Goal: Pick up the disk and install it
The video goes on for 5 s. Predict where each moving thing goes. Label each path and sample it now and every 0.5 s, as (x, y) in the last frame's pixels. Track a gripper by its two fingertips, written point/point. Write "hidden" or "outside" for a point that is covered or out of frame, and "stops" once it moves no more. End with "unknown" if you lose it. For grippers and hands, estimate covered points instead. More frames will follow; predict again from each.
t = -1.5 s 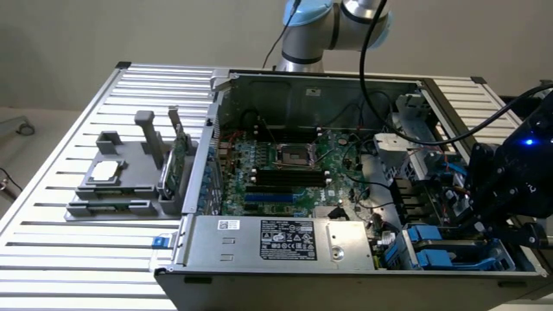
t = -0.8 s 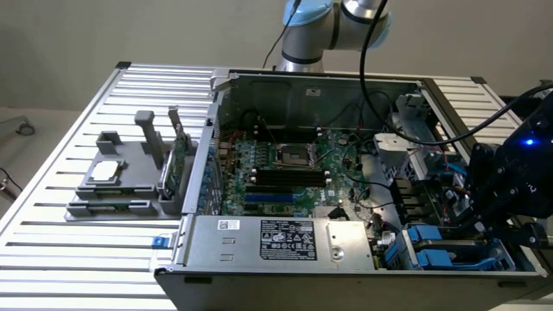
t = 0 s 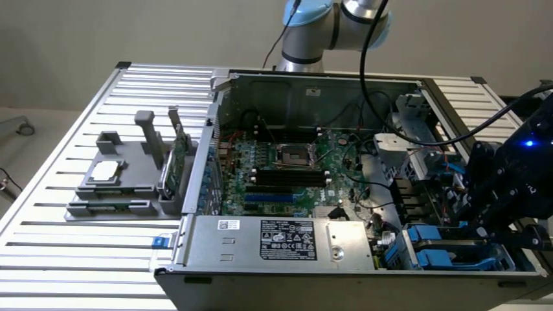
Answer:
gripper: (469, 234)/(463, 219) (470, 233)/(464, 218) (472, 231)/(465, 216) (475, 229)/(468, 214) (477, 227)/(469, 212) (471, 226)/(464, 211) (460, 228)/(453, 212) (447, 228)/(441, 213) stops

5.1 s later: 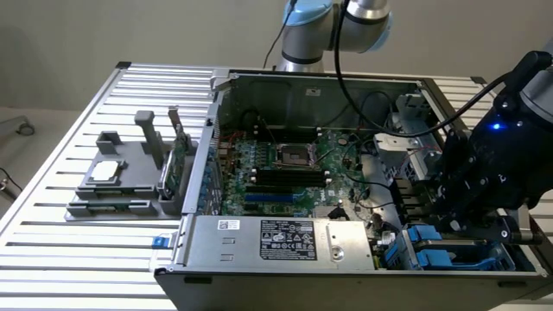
gripper: (445, 228)/(438, 212) (437, 225)/(432, 210) (431, 218)/(425, 203) (428, 207)/(422, 193) (425, 193)/(420, 180) (425, 186)/(419, 173) (426, 185)/(420, 173) (428, 183)/(422, 171) (430, 181)/(424, 169) (433, 181)/(427, 169) (435, 180)/(428, 169)

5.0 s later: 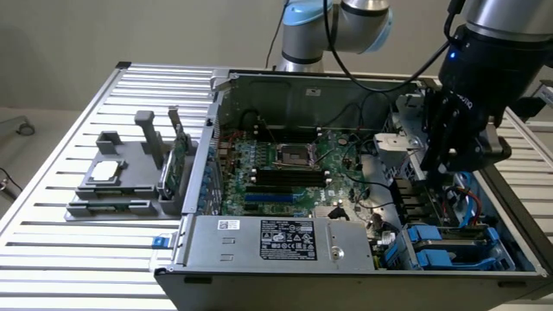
gripper: (435, 180)/(428, 169) (436, 179)/(429, 168) (438, 180)/(431, 169) (440, 180)/(433, 170) (441, 180)/(434, 170) (442, 180)/(435, 170) (441, 176)/(438, 173) (441, 177)/(439, 173) (442, 177)/(440, 174) (443, 177)/(441, 174) (439, 176)/(437, 172)

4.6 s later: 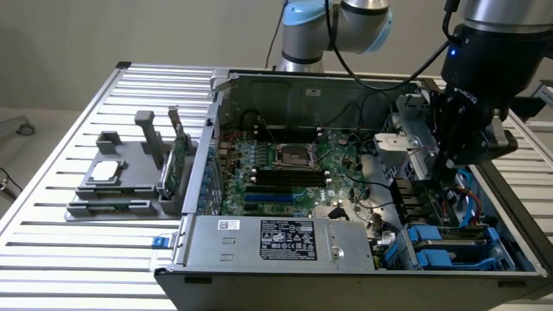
gripper: (443, 177)/(441, 174) (437, 175)/(435, 172) (433, 172)/(431, 169) (431, 169)/(429, 166) (432, 170)/(428, 165) (434, 173)/(427, 163) (436, 177)/(429, 167) (437, 182)/(430, 171) stops

